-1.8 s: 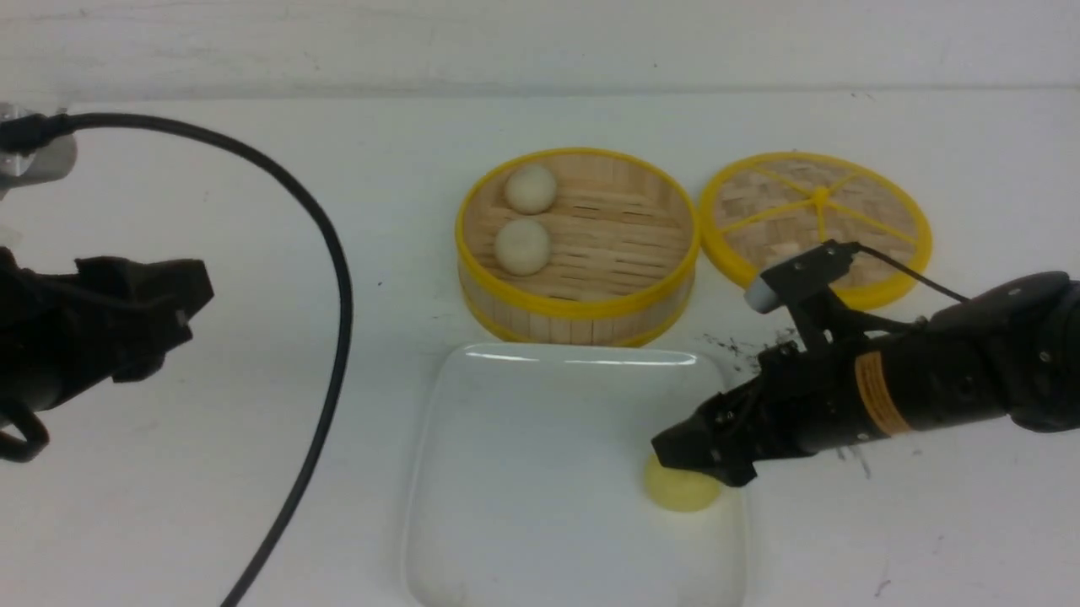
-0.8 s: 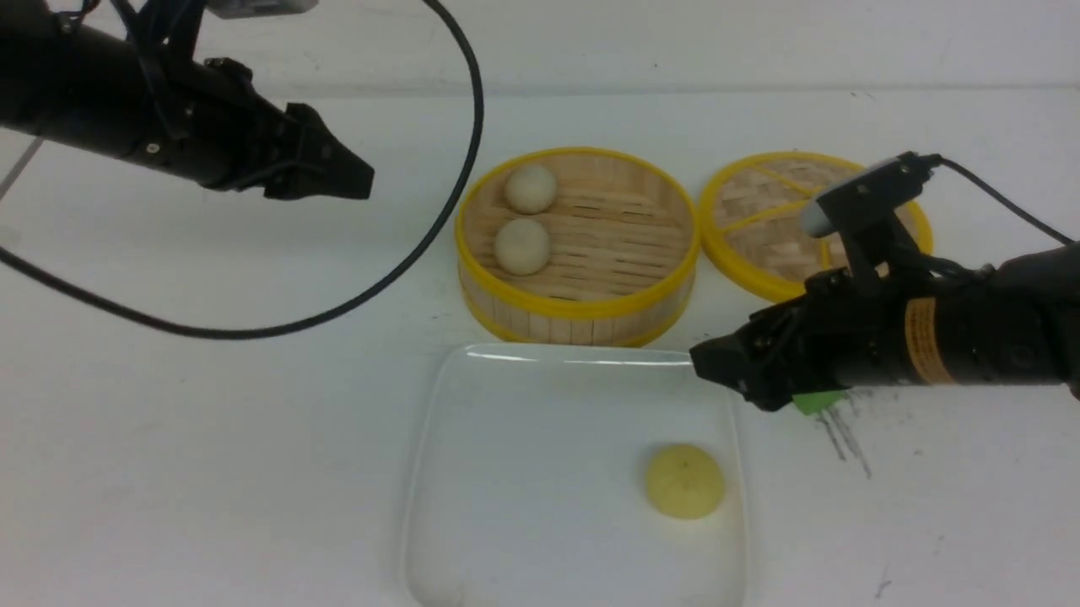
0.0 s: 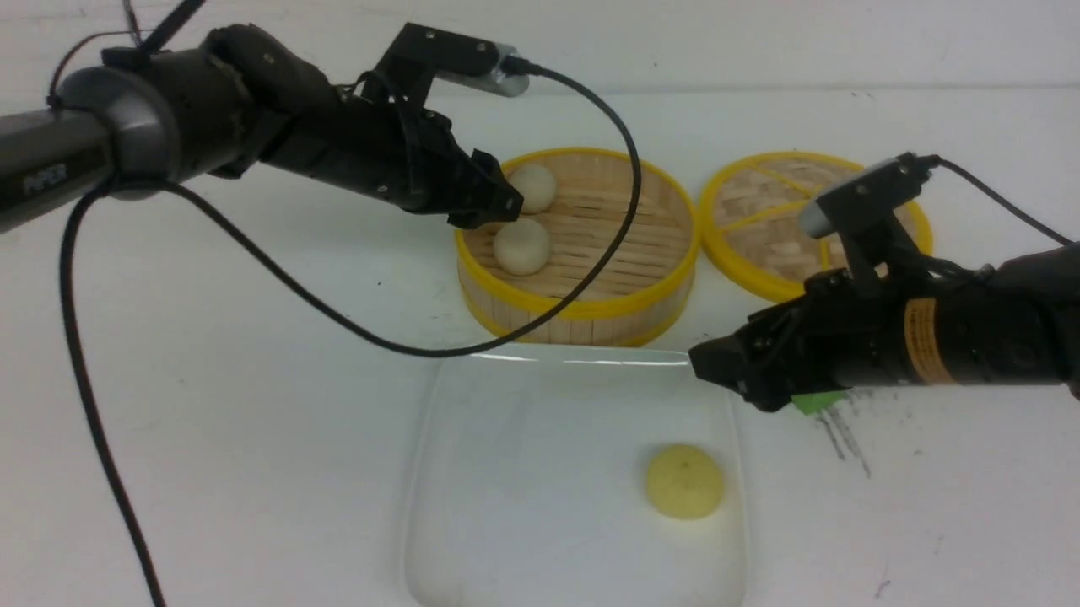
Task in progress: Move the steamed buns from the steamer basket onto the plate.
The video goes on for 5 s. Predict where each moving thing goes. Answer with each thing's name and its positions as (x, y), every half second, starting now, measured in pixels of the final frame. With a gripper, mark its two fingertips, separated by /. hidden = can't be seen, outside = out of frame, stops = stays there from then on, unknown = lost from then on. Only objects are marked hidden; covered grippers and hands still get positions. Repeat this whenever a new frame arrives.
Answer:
white steamed bun: (523, 246) (523, 246) (523, 246) (523, 246) (518, 246) (508, 249) (513, 217) (479, 236) (523, 334) (518, 443) (514, 475)
robot's left gripper: (487, 195)/(523, 208) (503, 222)/(537, 232) (507, 225)/(540, 236) (548, 218)/(576, 231) (532, 221)/(561, 236) (523, 237)/(524, 237) (523, 187)/(524, 187) (490, 210)/(491, 210) (537, 302)/(539, 303) (530, 411)/(532, 412) (533, 431)/(535, 433)

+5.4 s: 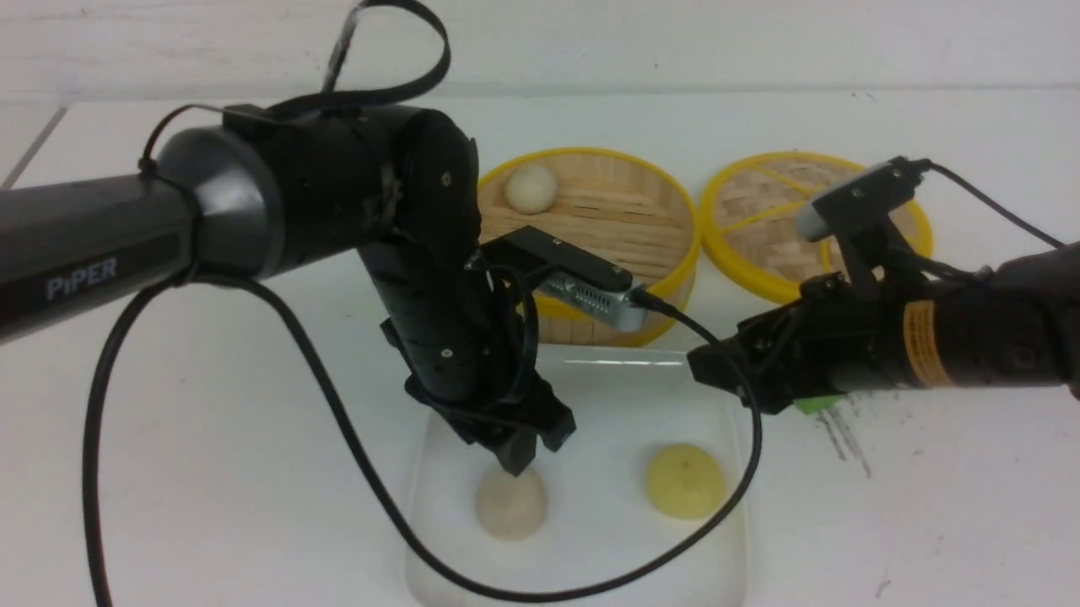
white steamed bun: (511, 501) (537, 506) (524, 509) stops
robot's left gripper: (484, 435)/(525, 464) (479, 380)/(535, 416) (421, 135)/(489, 173) (398, 119)/(453, 142) (436, 115)/(478, 136) (464, 151)/(501, 171) (497, 158)/(530, 180) (522, 165)/(552, 189) (522, 166)/(552, 190) (529, 185)/(541, 196) (527, 185)/(528, 186)
robot's right gripper: (691, 365)/(734, 340) (711, 342)/(758, 319) (850, 126)/(919, 99) (965, 191)/(1037, 162) (969, 203)/(1042, 172) (955, 217)/(1025, 181) (953, 219)/(1024, 182) (949, 223)/(1018, 186) (941, 235)/(1009, 196) (942, 235)/(1007, 196) (937, 241)/(1000, 200)

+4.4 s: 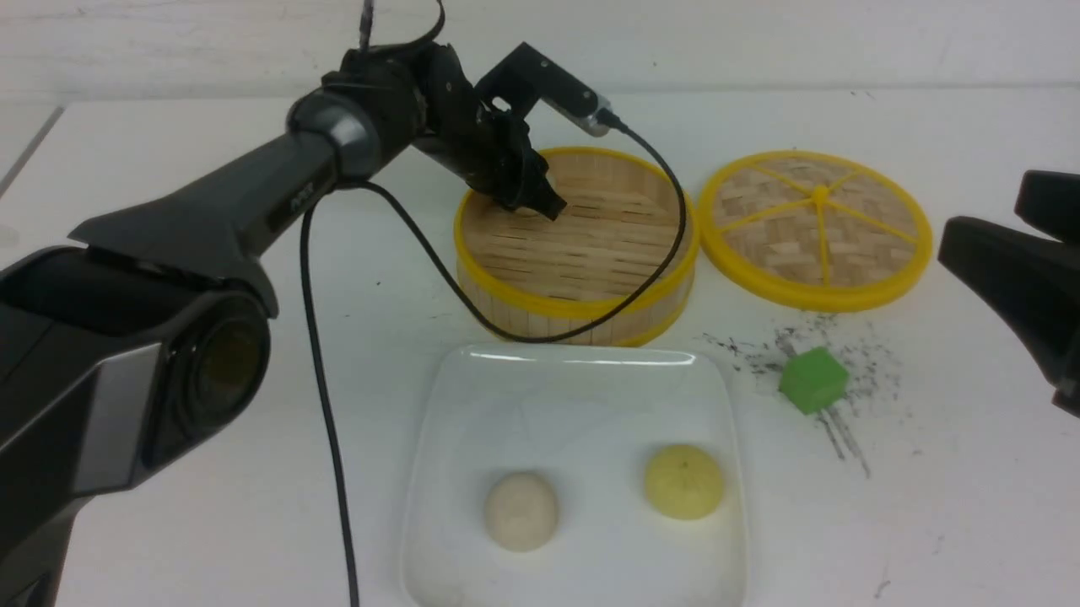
white steamed bun: hidden hidden (515, 150) (516, 138) (515, 177) (504, 311) (508, 379) (512, 407) (510, 426) stops
robot's left gripper: (528, 183)/(543, 196) (528, 186)/(529, 187) (521, 141)/(522, 142) (517, 105)/(519, 106) (497, 164)/(499, 165) (480, 363)/(482, 364) (501, 390)/(503, 392) (508, 399)/(510, 400) (498, 369)/(534, 389) (494, 326)/(542, 349) outside/(369, 32)
robot's right gripper: (941, 235)/(1008, 196) (937, 241)/(1000, 200) (938, 241)/(1001, 199) (940, 239)/(1003, 198) (937, 243)/(1001, 199) (924, 258)/(983, 211) (915, 268)/(973, 220) (913, 272)/(970, 221) (912, 275)/(968, 223) (909, 278)/(964, 226) (972, 213)/(1043, 173)

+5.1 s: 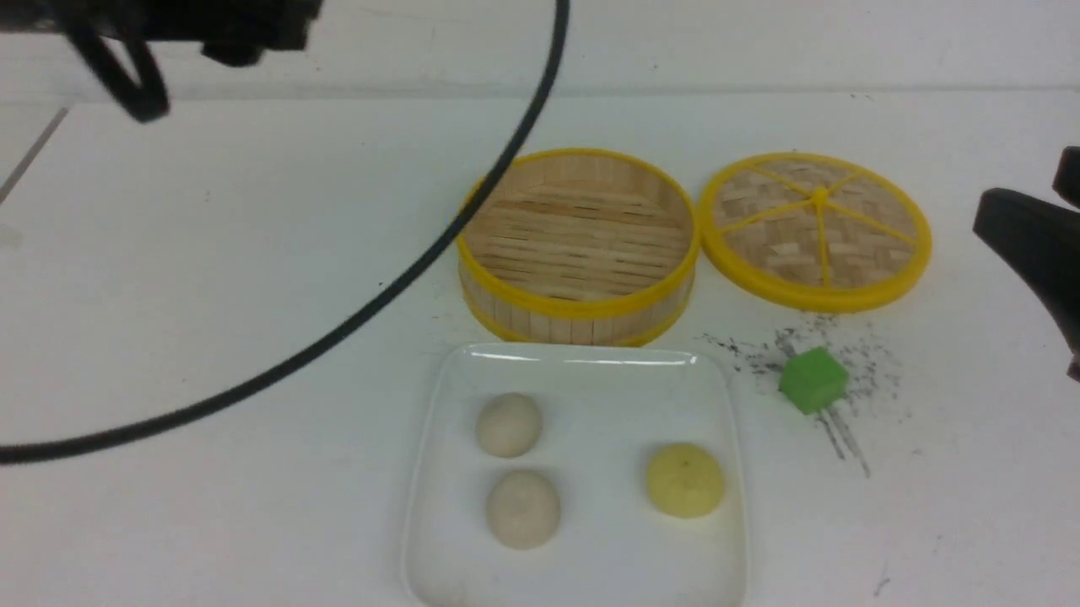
robot's left gripper: outside (44, 102)/(109, 124) (96, 287)/(147, 301) (65, 378)/(115, 385) outside/(22, 358) outside/(43, 342) (4, 331)/(56, 334) outside/(24, 353) outside outside outside
robot's right gripper: (978, 207)/(1050, 171) (965, 218)/(1032, 182) (961, 285)/(1028, 256) (959, 364)/(1026, 338) outside outside outside outside outside outside outside

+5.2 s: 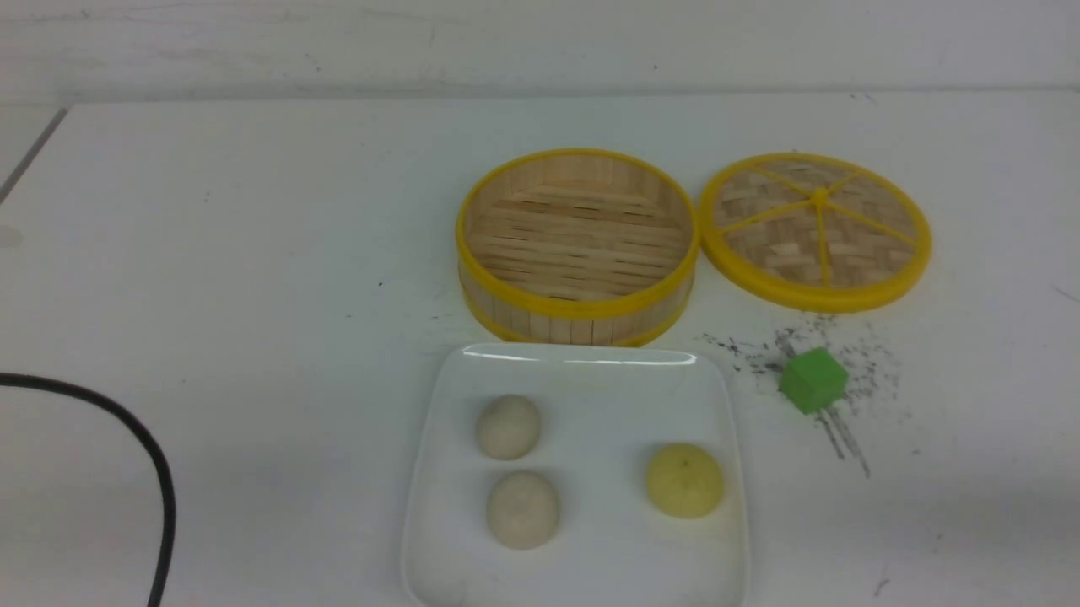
robot's left gripper: outside outside outside outside outside outside outside outside outside outside outside/(22, 525)

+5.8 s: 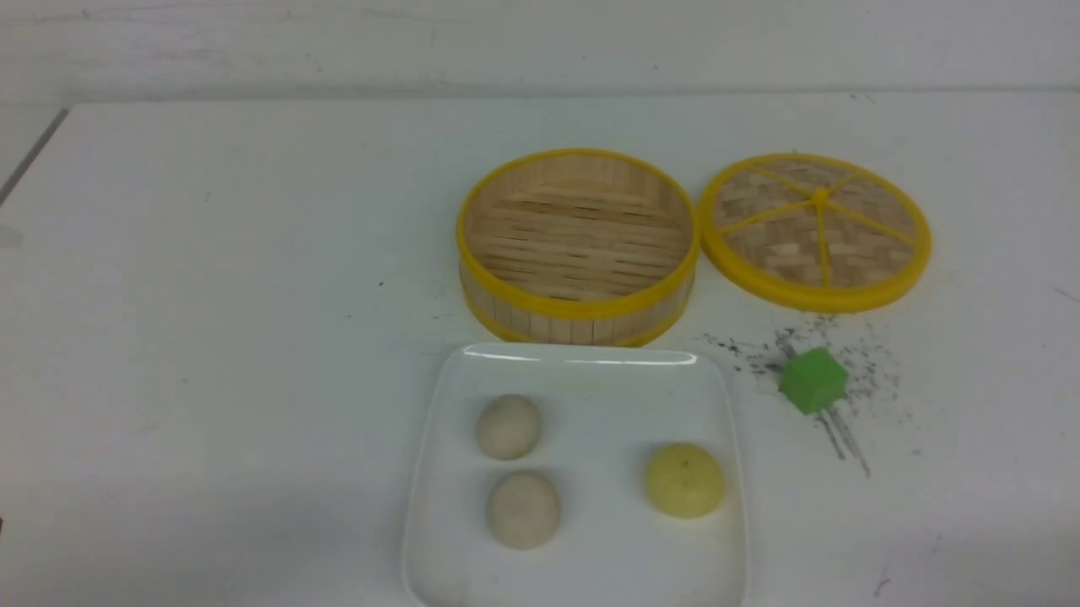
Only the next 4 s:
robot's left gripper: outside (0, 523)/(39, 513) outside/(15, 545) (45, 569)/(92, 571) outside outside outside outside outside

